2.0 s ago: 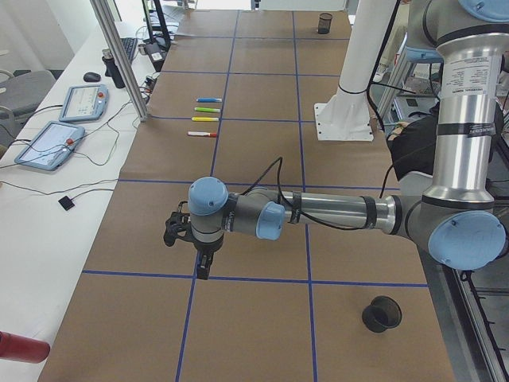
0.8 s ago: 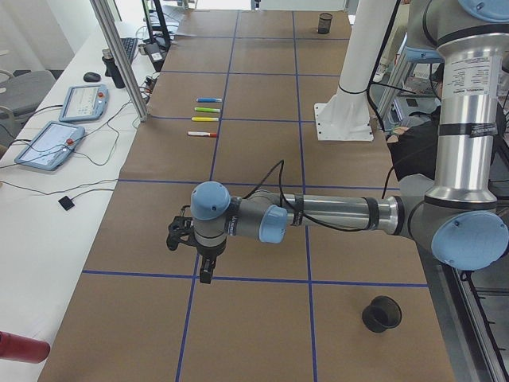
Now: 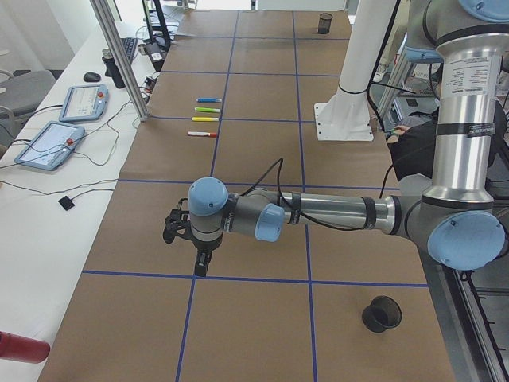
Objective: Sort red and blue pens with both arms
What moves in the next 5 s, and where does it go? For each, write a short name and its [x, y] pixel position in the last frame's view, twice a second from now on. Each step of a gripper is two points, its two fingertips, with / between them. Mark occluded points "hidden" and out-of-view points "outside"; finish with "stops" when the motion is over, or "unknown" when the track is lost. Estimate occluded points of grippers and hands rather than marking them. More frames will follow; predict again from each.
robot's left gripper: [203, 271]/[211, 243] [195, 251]/[204, 226] [181, 197]/[191, 177] [197, 149]/[204, 134] [202, 132]/[206, 118] [205, 133]/[209, 120] [207, 137]/[210, 126] [208, 138]/[211, 130] stops
robot's right gripper: [255, 8]/[256, 2] [255, 8]/[256, 3] [253, 10]/[254, 4] [250, 12]/[250, 7] [235, 21]/[236, 16] [225, 38]/[228, 32] [222, 45]/[225, 39] stops

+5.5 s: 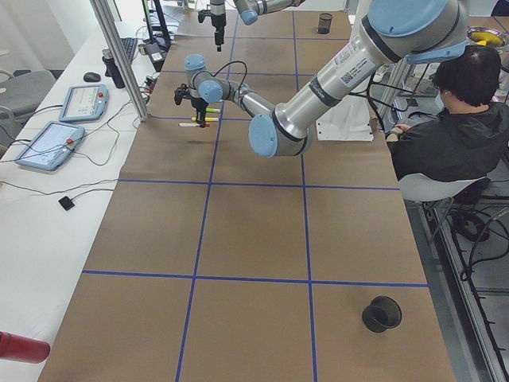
white pen with red cap: [194, 125] [181, 131] [184, 147] [187, 147] [187, 146] [187, 146] [187, 148] [187, 153] [188, 159] [203, 187] [237, 230]
blue pen: hidden hidden hidden hidden hidden hidden hidden hidden [208, 79] [214, 66] [224, 52]
robot's left gripper: [202, 128]/[203, 125] [191, 131]/[191, 129] [193, 149]/[193, 146] [198, 149]/[198, 146] [198, 147]/[198, 144] [198, 147]/[198, 144] [198, 147]/[198, 144] [196, 147]/[196, 144] [197, 159]/[197, 156] [210, 186]/[210, 182] [239, 233]/[240, 229]
robot's right gripper: [220, 53]/[222, 46] [215, 75]/[218, 67] [211, 87]/[214, 78] [213, 97]/[215, 88] [214, 104]/[216, 95] [215, 104]/[216, 98] [215, 102]/[215, 101] [212, 100]/[213, 98] [214, 86]/[214, 84] [221, 65]/[221, 62] [232, 55]/[232, 53]

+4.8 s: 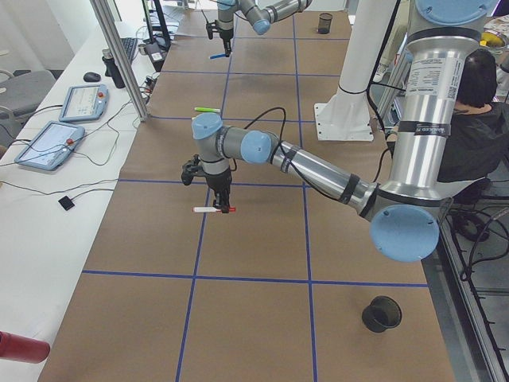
white pen with red cap: [215, 209] [260, 251] [305, 293] [342, 309] [373, 299] hidden hidden hidden hidden hidden [384, 310]
blue pen: [220, 56] [229, 47] [238, 39] [244, 34] [246, 33] [247, 32] [247, 31] [247, 31] [247, 30] [249, 27] [251, 25]
robot's left gripper: [223, 208]/[223, 204] [260, 261]/[261, 257] [309, 302]/[309, 297] [356, 315]/[354, 310] [388, 303]/[384, 298] [406, 284]/[401, 280] [412, 278]/[406, 275] [413, 283]/[407, 279] [414, 291]/[402, 283] [404, 303]/[376, 280] [348, 293]/[327, 266]
robot's right gripper: [227, 59]/[226, 56] [239, 51]/[238, 49] [248, 42]/[248, 40] [252, 37]/[251, 34] [255, 34]/[254, 32] [256, 34]/[255, 32] [255, 34]/[255, 32] [255, 33]/[255, 31] [255, 33]/[255, 31] [255, 33]/[255, 31] [258, 29]/[258, 27]

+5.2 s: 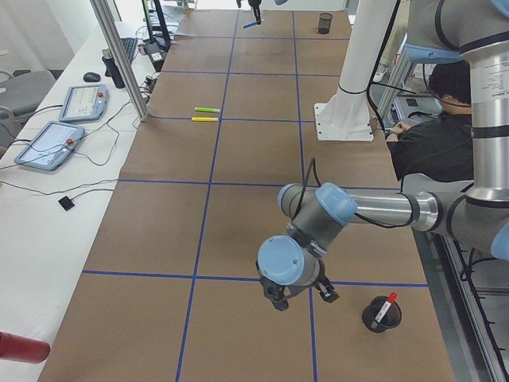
blue pen: [251, 24] [269, 18] [287, 13] [306, 9] [321, 7] [328, 7] [331, 6] [332, 5] [333, 11] [333, 18] [330, 24]
robot's left gripper: [323, 286]/[304, 258] [258, 247]/[247, 219] [228, 218]/[224, 191] [216, 204]/[213, 179] [210, 189]/[207, 165] [209, 187]/[207, 164] [210, 186]/[208, 163] [210, 185]/[208, 162] [209, 180]/[206, 158] stops
robot's right gripper: [261, 25]/[261, 23] [278, 18]/[277, 16] [296, 12]/[296, 11] [315, 5]/[315, 4] [327, 6]/[327, 5] [335, 7]/[335, 6] [335, 3]/[335, 2] [340, 2]/[340, 1] [341, 5]/[342, 4] [338, 7]/[340, 4] [328, 9]/[331, 3]

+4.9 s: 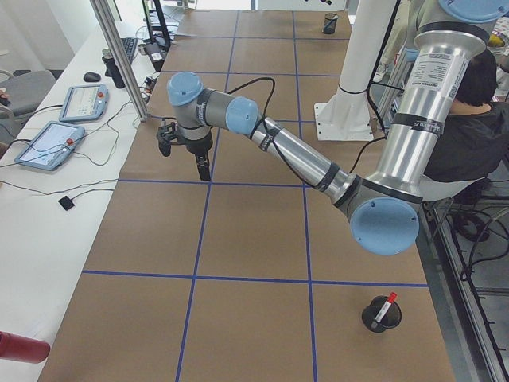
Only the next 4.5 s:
robot's left gripper: [207, 180]/[204, 157] [207, 180]/[205, 158] [209, 190]/[206, 168] [210, 194]/[208, 172] [222, 226]/[222, 203] [233, 250]/[234, 224] [233, 258]/[236, 231] [235, 262]/[238, 234] stops
robot's right gripper: [331, 8]/[335, 3] [311, 11]/[314, 4] [277, 8]/[281, 1] [254, 2]/outside outside [246, 2]/outside [248, 4]/outside [252, 8]/[257, 2] stops

